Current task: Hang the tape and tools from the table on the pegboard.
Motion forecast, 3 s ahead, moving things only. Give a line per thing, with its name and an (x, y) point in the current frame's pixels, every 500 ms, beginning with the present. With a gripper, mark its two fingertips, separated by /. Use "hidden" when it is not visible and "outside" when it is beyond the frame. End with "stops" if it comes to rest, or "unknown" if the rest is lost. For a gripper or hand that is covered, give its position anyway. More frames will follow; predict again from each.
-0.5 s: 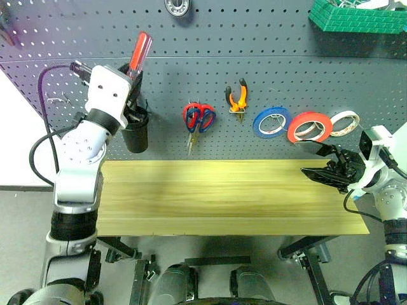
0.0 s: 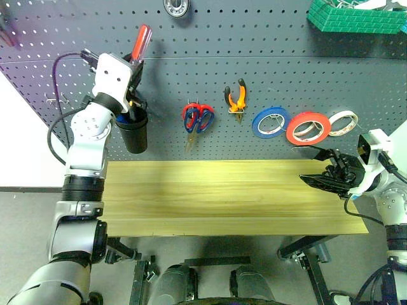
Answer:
red-handled screwdriver: (138, 53) (146, 85) (151, 104) (151, 104) (151, 105) stops
left gripper: (130, 54)/(143, 61) (124, 70)/(149, 81) (119, 76)/(152, 89) (129, 67)/(164, 82) (158, 96)/(186, 111) (174, 141)/(193, 155) (179, 161)/(194, 174)

